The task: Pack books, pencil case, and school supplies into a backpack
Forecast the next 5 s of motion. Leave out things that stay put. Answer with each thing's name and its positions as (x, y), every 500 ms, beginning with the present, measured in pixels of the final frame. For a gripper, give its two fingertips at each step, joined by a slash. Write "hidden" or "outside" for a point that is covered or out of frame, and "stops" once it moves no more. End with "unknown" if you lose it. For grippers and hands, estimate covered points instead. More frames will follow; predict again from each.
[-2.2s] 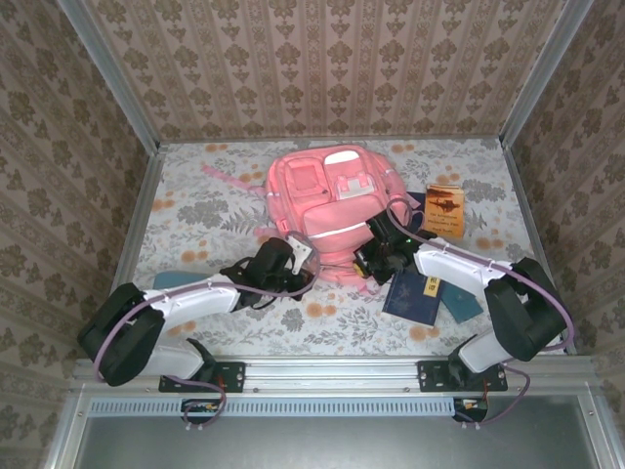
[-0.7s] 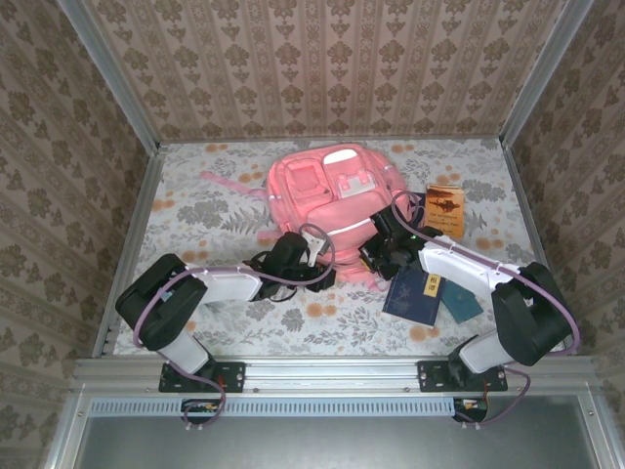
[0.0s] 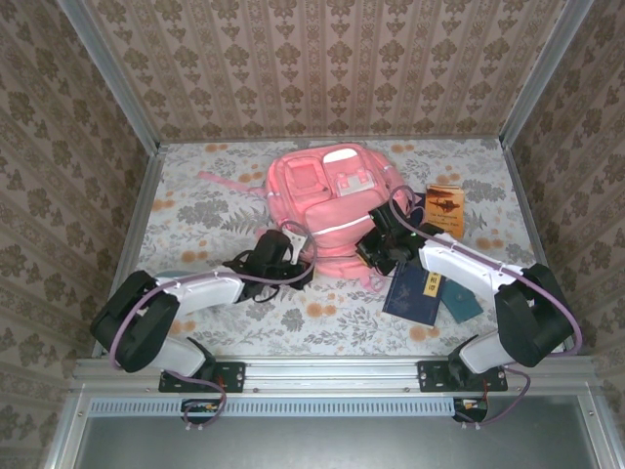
pink backpack: (336, 208) (331, 196) (330, 198) (330, 199) (329, 200) (329, 200) (329, 200) (326, 201) (320, 201) (315, 201) (313, 201)
robot's left gripper: (311, 268)/(311, 268) (293, 247)/(293, 247) (290, 253)/(290, 253) (273, 248)/(273, 248) (294, 260)/(309, 264) (313, 260)/(327, 267) (318, 255)/(320, 256) (302, 255)/(303, 256) (275, 247)/(276, 247) (237, 244)/(262, 239) (298, 205)/(306, 203)
robot's right gripper: (362, 251)/(362, 251) (342, 240)/(342, 240) (349, 238)/(349, 238) (371, 235)/(372, 235) (370, 236)/(370, 236) (370, 236)/(370, 236) (370, 235)/(370, 235) (368, 235)/(368, 235) (346, 236)/(347, 237) (352, 225)/(376, 236) (384, 247)/(409, 257)

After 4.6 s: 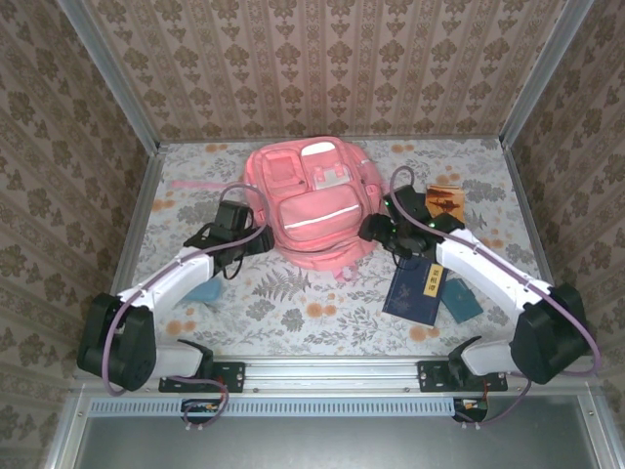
pink backpack: (313, 201) (313, 201) (302, 204) (287, 207) (272, 210) stops
navy book with yellow label: (416, 289) (416, 289) (406, 286) (393, 283) (380, 279) (376, 278) (371, 278) (370, 275) (370, 272) (364, 260) (349, 232)
robot's left gripper: (243, 239)/(267, 234) (300, 203)/(307, 202) (263, 209)/(271, 206) (252, 201)/(273, 194) (313, 241)/(336, 236) (339, 267)/(357, 262) (349, 274)/(362, 271) (351, 270)/(362, 266) (351, 262)/(360, 258) (355, 261)/(362, 257) (347, 267)/(350, 265)
robot's right gripper: (366, 228)/(391, 240) (386, 250)/(411, 260) (385, 267)/(409, 275) (349, 259)/(371, 264) (393, 263)/(415, 271) (391, 275)/(407, 280) (387, 274)/(396, 278) (387, 274)/(396, 278) (382, 272)/(391, 276) (373, 265)/(378, 268) (366, 257)/(376, 261)

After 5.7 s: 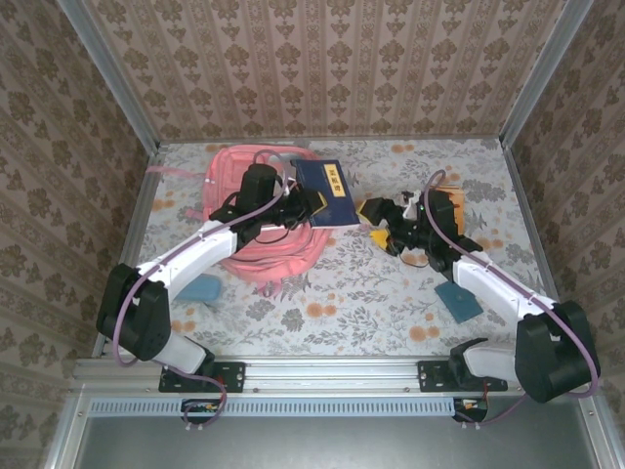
pink backpack: (270, 211) (270, 211) (270, 211) (270, 211) (270, 211) (284, 208) (298, 205) (304, 203) stops
navy book with yellow label: (327, 193) (326, 189) (337, 197) (363, 224) (364, 226) (381, 230) (397, 234) (399, 236) (393, 236) (384, 235) (366, 228)
robot's left gripper: (324, 203)/(326, 201) (329, 193)/(330, 191) (306, 207)/(316, 190) (246, 233)/(281, 234) (245, 237)/(275, 242) (303, 231)/(330, 236) (314, 221)/(331, 232) (319, 224)/(330, 236) (324, 201)/(324, 201) (313, 171)/(313, 171) (318, 171)/(318, 171)
robot's right gripper: (358, 208)/(369, 229) (341, 192)/(341, 211) (357, 201)/(357, 203) (377, 223)/(379, 225) (379, 225)/(380, 227) (388, 227)/(390, 229) (414, 234)/(416, 236) (413, 238)/(415, 240) (410, 240)/(412, 242) (398, 234)/(400, 236) (404, 230)/(405, 232)

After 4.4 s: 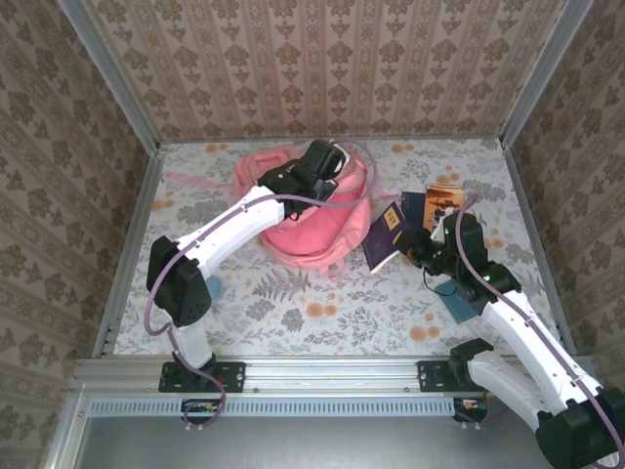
pink backpack: (307, 203) (307, 203) (308, 202) (311, 206) (312, 208) (306, 208) (279, 206) (265, 212) stops
navy book with yellow label: (388, 236) (370, 229) (352, 222) hidden hidden hidden hidden hidden hidden hidden hidden
navy book with yellow label: (424, 219) (424, 219) (424, 219) (424, 219) (424, 219) (424, 219) (424, 219) (424, 220) (409, 232) (388, 250) (381, 257)
orange paperback book: (444, 211) (444, 211) (444, 211) (444, 211) (444, 211) (444, 211) (444, 212) (443, 213) (430, 225) (416, 237) (416, 237)
robot's left gripper: (314, 172)/(314, 172) (316, 171)/(316, 171) (320, 167)/(320, 167) (320, 165)/(320, 165) (317, 165)/(317, 165) (308, 167)/(308, 167) (272, 203)/(281, 207) (264, 209)/(301, 211) (274, 217)/(310, 216) (289, 224)/(319, 219) (326, 232)/(348, 227)
robot's right gripper: (396, 235)/(398, 237) (411, 232)/(413, 234) (368, 221)/(369, 223) (330, 205)/(332, 206) (311, 187)/(319, 200) (335, 197)/(338, 204) (383, 213)/(402, 224) (385, 215)/(412, 222) (376, 228)/(402, 235) (348, 255)/(372, 263) (373, 241)/(396, 251)

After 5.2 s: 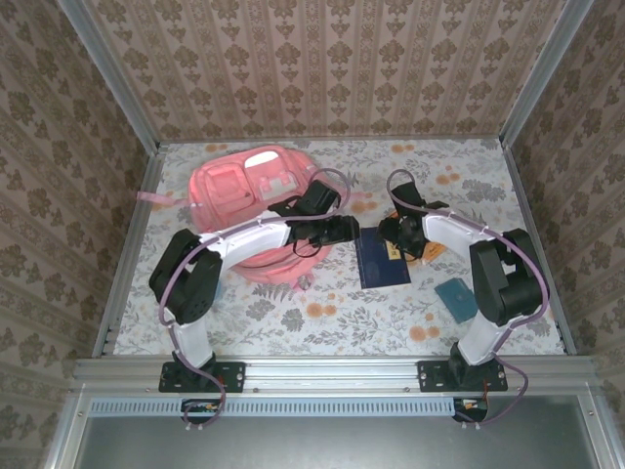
navy book with yellow label: (382, 257) (381, 257) (376, 255) (377, 256) (379, 255) (379, 252) (369, 250) (364, 250) (343, 209) (329, 187) (337, 191)
robot's left gripper: (335, 237)/(356, 232) (347, 259)/(364, 253) (353, 260)/(365, 255) (355, 262)/(364, 257) (360, 258)/(367, 252) (365, 247)/(373, 241) (363, 252)/(373, 243) (359, 255)/(363, 253) (340, 221)/(342, 220) (325, 192)/(326, 190) (330, 182)/(331, 180)
robot's right gripper: (382, 236)/(407, 246) (382, 247)/(404, 253) (381, 249)/(397, 255) (382, 249)/(397, 255) (383, 250)/(397, 255) (378, 250)/(392, 255) (373, 250)/(386, 256) (372, 251)/(385, 257) (376, 227)/(394, 240) (360, 199)/(362, 221) (352, 186)/(348, 203)

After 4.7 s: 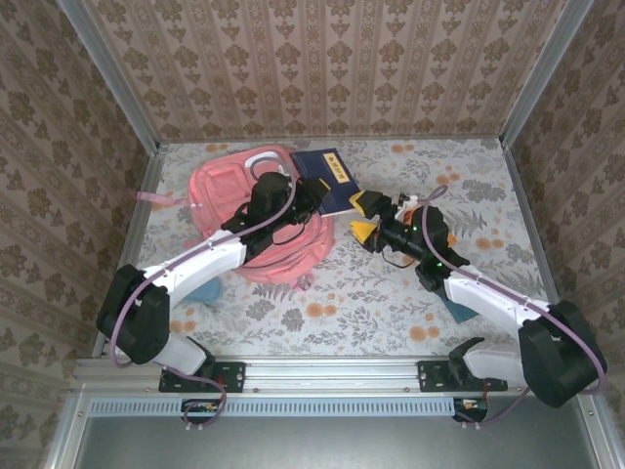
pink backpack: (264, 212) (264, 212) (264, 212) (264, 212) (264, 212) (264, 212) (265, 209) (270, 210) (280, 216) (292, 218) (295, 219)
navy book with yellow label: (327, 182) (341, 195) (356, 209) (368, 221) (378, 229) (381, 232) (383, 233) (377, 233) (363, 230) (340, 232) hidden
robot's left gripper: (326, 187)/(327, 185) (331, 182)/(331, 180) (306, 210)/(317, 190) (270, 219)/(305, 215) (269, 225)/(294, 239) (274, 225)/(294, 243) (285, 225)/(291, 232) (284, 187)/(285, 188) (291, 184)/(291, 184) (301, 182)/(301, 182) (304, 182)/(304, 182)
robot's right gripper: (354, 195)/(352, 218) (348, 186)/(345, 198) (355, 203)/(355, 205) (382, 226)/(384, 228) (390, 231)/(392, 233) (389, 231)/(391, 233) (391, 233)/(393, 236) (397, 234)/(399, 236) (375, 231)/(377, 233) (348, 235)/(350, 237) (323, 217)/(324, 219)

